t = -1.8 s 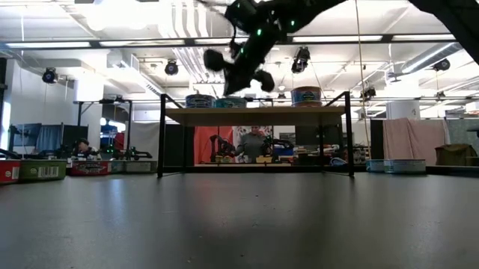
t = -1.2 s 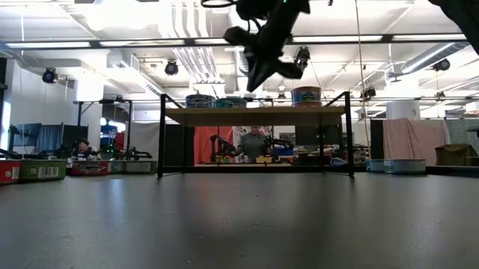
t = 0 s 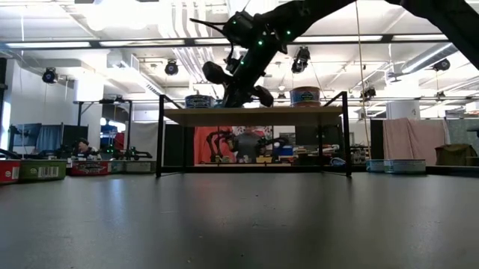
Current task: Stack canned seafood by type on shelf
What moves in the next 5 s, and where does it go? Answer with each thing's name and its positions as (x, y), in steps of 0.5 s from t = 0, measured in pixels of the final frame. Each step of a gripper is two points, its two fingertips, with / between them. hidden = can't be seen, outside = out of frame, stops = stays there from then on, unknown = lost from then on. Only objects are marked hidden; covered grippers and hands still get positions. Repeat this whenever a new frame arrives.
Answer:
teal skipjack tuna can: (382, 166) (382, 166) (382, 166) (382, 166) (382, 166) (382, 166) (382, 166) (382, 166) (382, 165) (379, 161) (358, 156)
green and blue tuna can: (405, 167) (405, 167) (405, 167) (405, 167) (405, 167) (405, 167) (405, 167) (405, 167) (408, 166) (418, 166) (435, 168)
right gripper: (223, 111)/(227, 111) (224, 103)/(228, 102) (239, 113)/(243, 113) (237, 109)/(241, 109) (296, 70)/(301, 69) (350, 93)/(354, 93) (378, 115)/(383, 115) (373, 140)/(379, 141) (375, 161)/(381, 161) (388, 159)/(392, 159) (400, 149)/(404, 149)

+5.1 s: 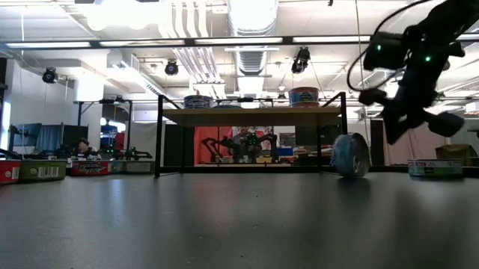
teal skipjack tuna can: (351, 155) (294, 154) (227, 153) (147, 152) (52, 150) (6, 147) (1, 146) (1, 146) (52, 55) (82, 24) (107, 45)
left gripper: outside outside outside (72, 80)/(78, 77) (32, 96)/(56, 104) outside outside outside (56, 66)/(81, 27) (94, 45)/(91, 7) (119, 63)/(103, 29)
right gripper: (389, 144)/(393, 143) (354, 112)/(358, 114) (324, 69)/(328, 73) (303, 10)/(308, 15) (331, 27)/(336, 31) (343, 35)/(348, 40) (335, 33)/(341, 38) (312, 19)/(317, 25) outside outside (202, 7)/(222, 11)

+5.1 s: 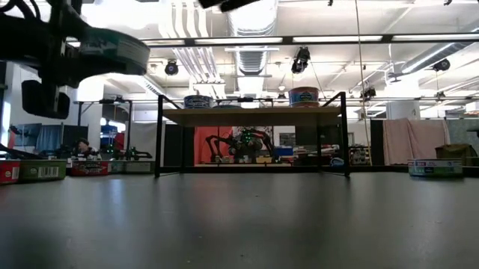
teal skipjack tuna can: (112, 52) (126, 17) (132, 7) (138, 0) hidden hidden hidden hidden hidden hidden hidden
left gripper: (123, 69)/(105, 36) (139, 30)/(127, 2) (143, 19)/(133, 0) (152, 5)/(142, 0) (153, 1)/(146, 0) outside outside outside outside outside outside
right gripper: (202, 7)/(222, 11) (156, 11)/(196, 31) (146, 0)/(165, 2) outside outside outside outside outside outside outside outside

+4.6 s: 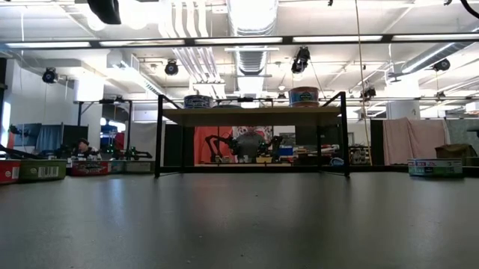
teal skipjack tuna can: hidden hidden hidden hidden hidden hidden (230, 120) (206, 160) (183, 168) stops
left gripper: outside outside outside outside outside outside outside (119, 14)/(122, 0) (120, 38)/(126, 10) (136, 71)/(145, 50) (155, 108)/(166, 102)

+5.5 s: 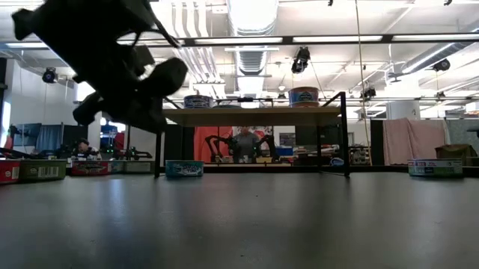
teal skipjack tuna can: (184, 169) (184, 169) (184, 169) (184, 169) (184, 169) (182, 169) (172, 170) (158, 173) (157, 173) (162, 173) (165, 174)
left gripper: (159, 133)/(166, 129) (165, 142)/(171, 140) (169, 147)/(175, 145) (177, 158)/(183, 157) (180, 161)/(186, 161) (179, 160)/(185, 160) (166, 156)/(172, 155) (144, 149)/(149, 146) (135, 160)/(140, 157) (118, 181)/(125, 177) (121, 145)/(127, 141)

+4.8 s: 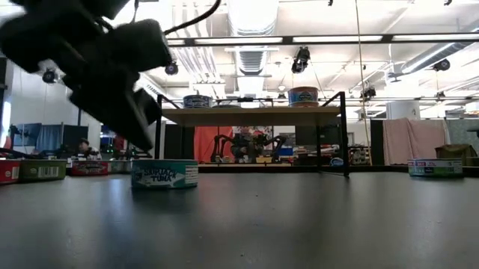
teal skipjack tuna can: (165, 174) (165, 174) (177, 175) (189, 175) (192, 175) (191, 175) (181, 176) (177, 176) (174, 176) (164, 176) (144, 175)
left gripper: (147, 151)/(153, 146) (98, 140)/(103, 136) (126, 156)/(131, 152) (149, 173)/(154, 169) (135, 180)/(140, 176) (142, 185)/(148, 181) (145, 185)/(151, 180) (143, 184)/(149, 180) (142, 183)/(148, 180) (131, 181)/(145, 177) (104, 173)/(137, 169)
right gripper: outside (245, 4)/(248, 8) (231, 30)/(235, 34) (223, 51)/(228, 55) (218, 81)/(269, 88) (204, 190)/(269, 174) (148, 194)/(218, 186) (144, 194)/(214, 186) (140, 195)/(210, 187) (135, 195)/(205, 186) (132, 192)/(197, 182)

